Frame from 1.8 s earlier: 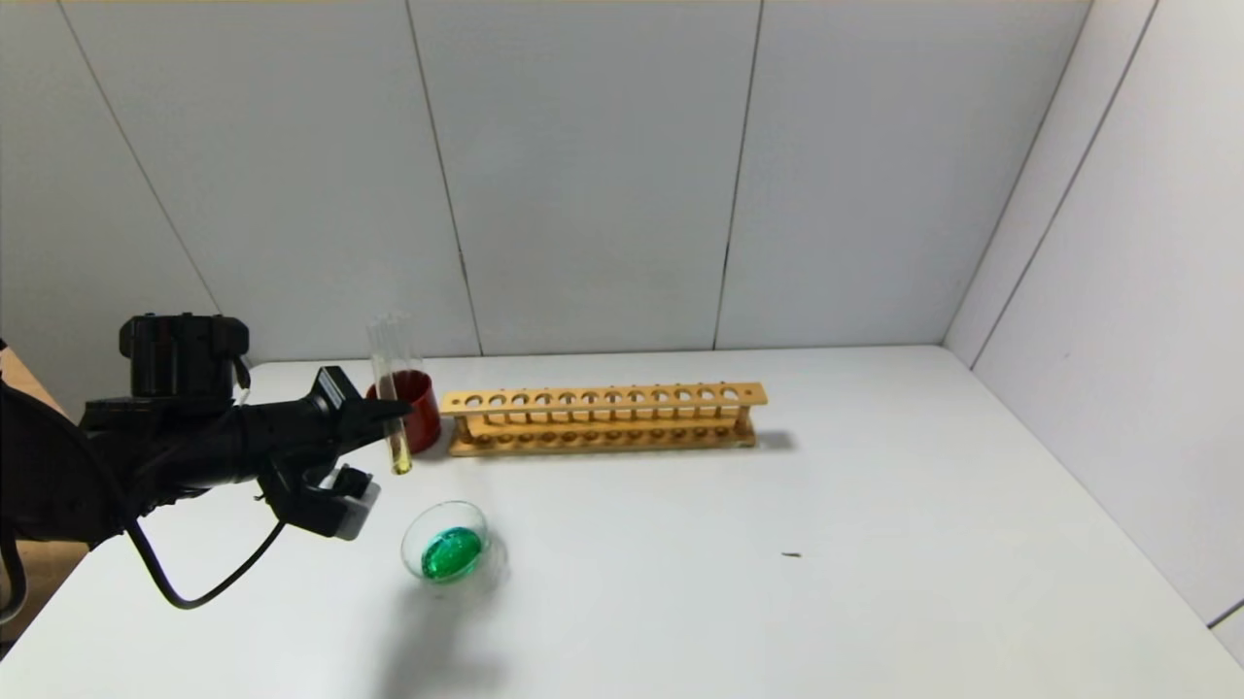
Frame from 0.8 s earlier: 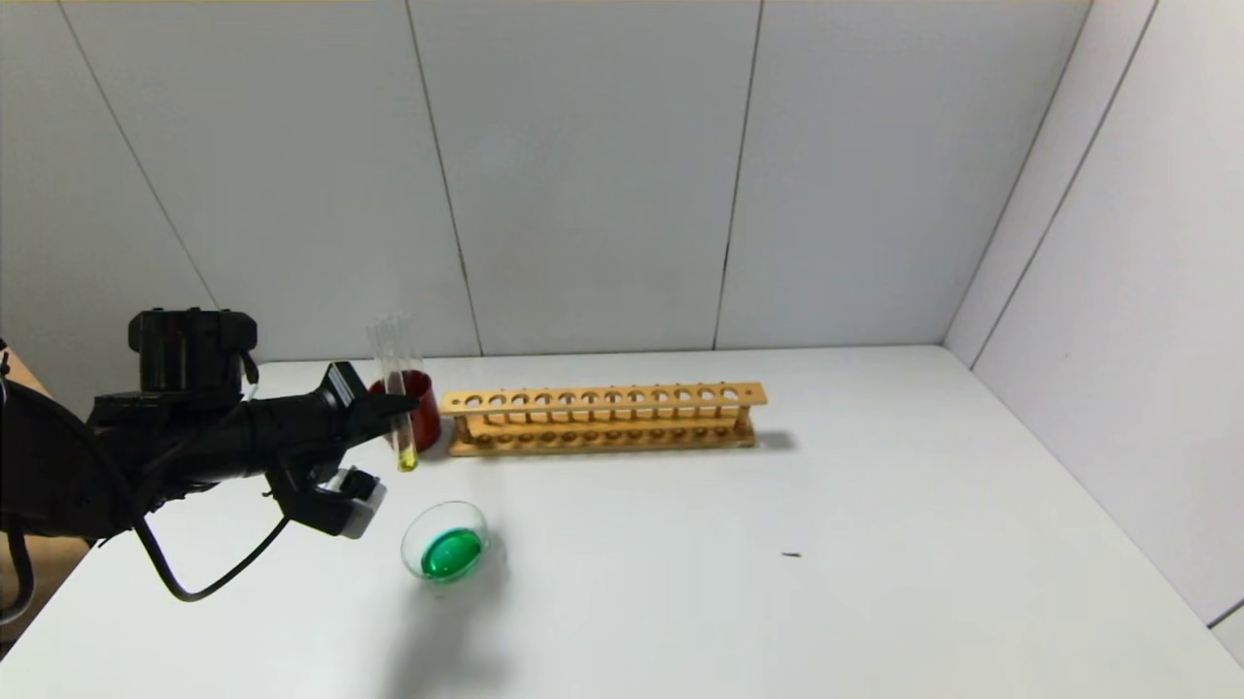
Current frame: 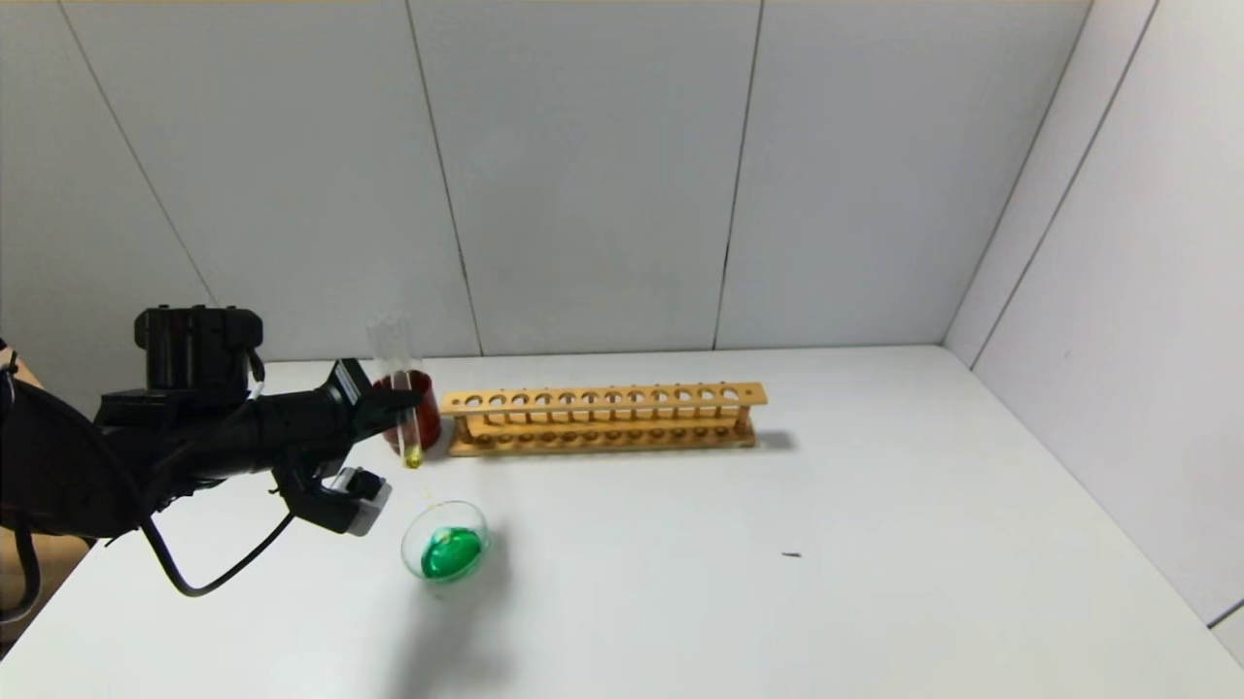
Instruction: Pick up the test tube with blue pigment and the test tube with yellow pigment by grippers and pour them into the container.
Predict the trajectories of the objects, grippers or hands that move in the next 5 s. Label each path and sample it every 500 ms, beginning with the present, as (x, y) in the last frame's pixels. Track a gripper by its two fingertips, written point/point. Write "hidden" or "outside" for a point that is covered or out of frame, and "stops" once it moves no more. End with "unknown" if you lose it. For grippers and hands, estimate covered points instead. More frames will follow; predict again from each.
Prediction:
glass test tube with yellow pigment: (404, 398) (404, 393) (402, 379) (400, 370) (395, 358) (387, 367) (357, 356) (322, 340) (302, 332) (304, 336) (312, 340)
robot's left gripper: (417, 397)/(412, 406) (418, 395)/(412, 404) (416, 372)/(410, 381) (413, 360)/(408, 369) (411, 355)/(405, 363) (406, 368)/(401, 377) (334, 313)/(337, 327) (296, 273)/(312, 280) (301, 329)/(315, 329) (296, 317)/(309, 314) (304, 321)/(315, 318)

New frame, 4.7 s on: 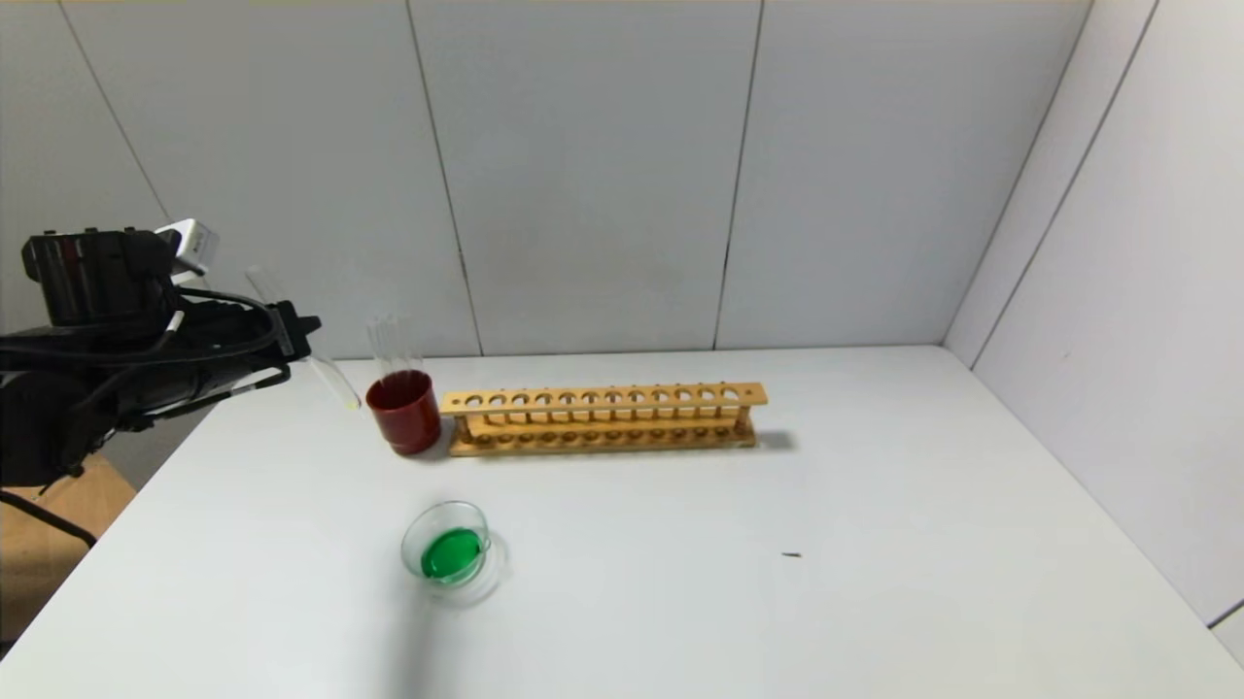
glass test tube with yellow pigment: (305, 338) (316, 341) (328, 339) (344, 350) (361, 365) (372, 378) stops
robot's left gripper: (297, 319)/(309, 315) (308, 322)/(319, 319) (319, 318)/(330, 315) (339, 324)/(349, 321) (356, 336)/(366, 334) (366, 348)/(376, 347) (369, 355)/(379, 353) (365, 359)/(387, 356) (348, 357)/(411, 348) (292, 290)/(369, 280) (103, 195)/(217, 185)

